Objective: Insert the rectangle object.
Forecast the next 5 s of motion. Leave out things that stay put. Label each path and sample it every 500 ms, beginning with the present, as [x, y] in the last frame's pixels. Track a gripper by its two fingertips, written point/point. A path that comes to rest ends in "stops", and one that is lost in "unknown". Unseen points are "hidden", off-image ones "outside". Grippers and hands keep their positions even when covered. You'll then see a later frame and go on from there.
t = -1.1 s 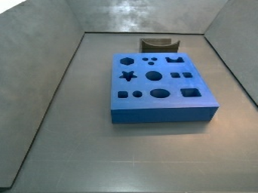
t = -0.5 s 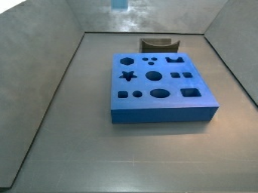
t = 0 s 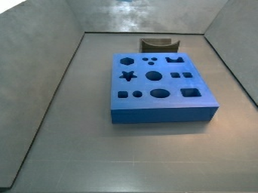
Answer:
light blue rectangular peg: [125, 0] [128, 2] [153, 6] [164, 12] [168, 23] [181, 39] [190, 53] [192, 62] [190, 68] [194, 67] [199, 73]
gripper: outside outside outside outside [177, 20]/[164, 13] [184, 41]/[177, 32] [193, 55]/[185, 46] [195, 66]/[188, 56] [193, 72]/[188, 61] [196, 71]/[191, 61] [203, 77]/[196, 67]

